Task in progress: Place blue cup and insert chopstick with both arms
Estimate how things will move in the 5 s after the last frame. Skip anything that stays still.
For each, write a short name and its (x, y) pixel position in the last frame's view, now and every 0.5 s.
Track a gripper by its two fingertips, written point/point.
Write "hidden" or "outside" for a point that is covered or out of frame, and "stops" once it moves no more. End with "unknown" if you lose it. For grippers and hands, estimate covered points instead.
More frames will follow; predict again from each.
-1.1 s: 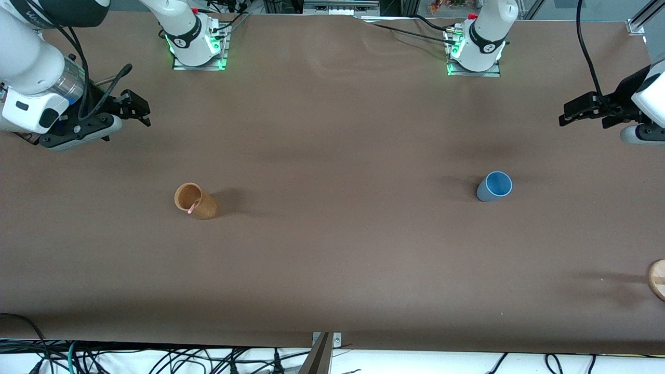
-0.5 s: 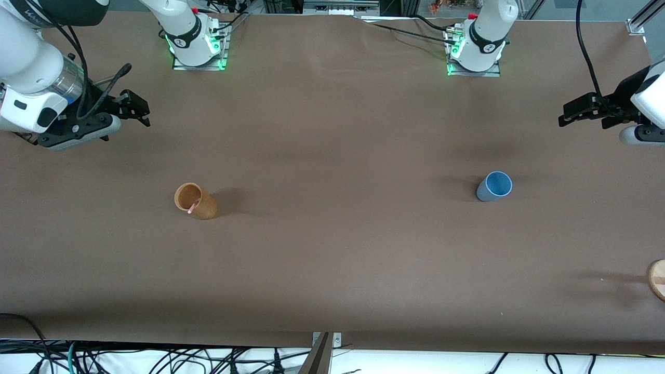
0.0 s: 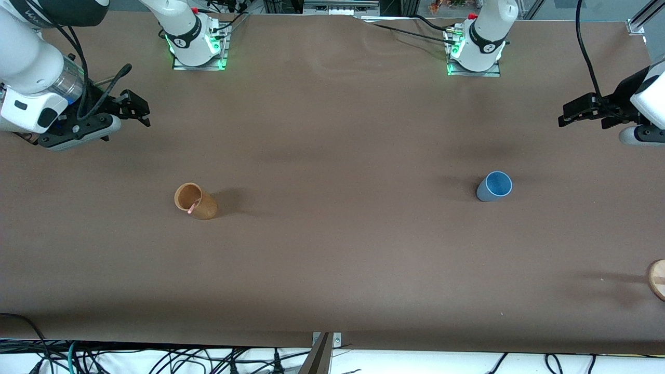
blue cup: (495, 187) (495, 187) (495, 187) (495, 187) (495, 187) (495, 187) (495, 187) (494, 187) (494, 187) (451, 188) (408, 189)
pink chopstick: (193, 207) (193, 207) (193, 207) hidden hidden hidden (178, 195) (175, 185) (169, 167) stops
robot's left gripper: (561, 122)/(601, 124) (560, 122)/(600, 125) (558, 125)/(598, 127) (532, 151)/(568, 153) (489, 193)/(521, 196) (478, 192)/(508, 196) (478, 181)/(508, 185) (471, 180)/(500, 183) (475, 182)/(493, 184) (483, 185)/(485, 185) (415, 186)/(416, 185)
robot's right gripper: (109, 137)/(146, 124) (118, 150)/(154, 137) (139, 171)/(173, 158) (175, 206)/(203, 194) (183, 215)/(205, 204) (194, 211)/(196, 210) (179, 215)/(182, 214) (160, 178)/(163, 176) (169, 174)/(173, 172) stops

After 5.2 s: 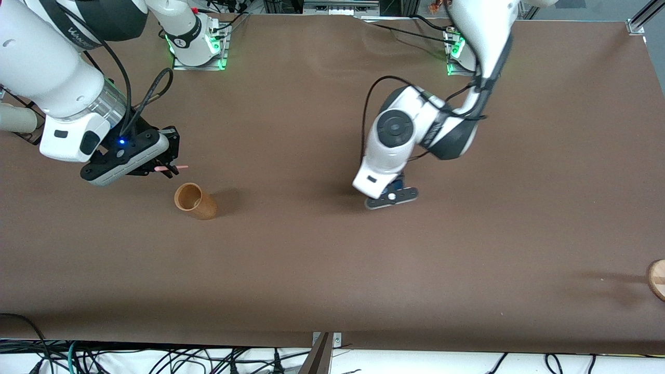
blue cup: (389, 189) (358, 190) stops
pink chopstick: (171, 168) (171, 168) (178, 168) (220, 164) (292, 166) (341, 178) (355, 187) (357, 193) (359, 198) stops
robot's left gripper: (375, 188)/(377, 187) (341, 192)/(342, 191) (337, 197)/(351, 191) (376, 184)/(410, 174) (514, 166)/(553, 165) (565, 140)/(608, 142) (566, 134)/(607, 137) stops
robot's right gripper: (171, 174)/(174, 172) (172, 174)/(175, 173) (172, 174)/(175, 172) (213, 172)/(216, 171) (297, 172)/(300, 170) (347, 180)/(350, 179) (350, 187)/(353, 187) (352, 191)/(357, 189) (323, 196)/(353, 189) (239, 182)/(276, 172) (139, 168)/(176, 153)

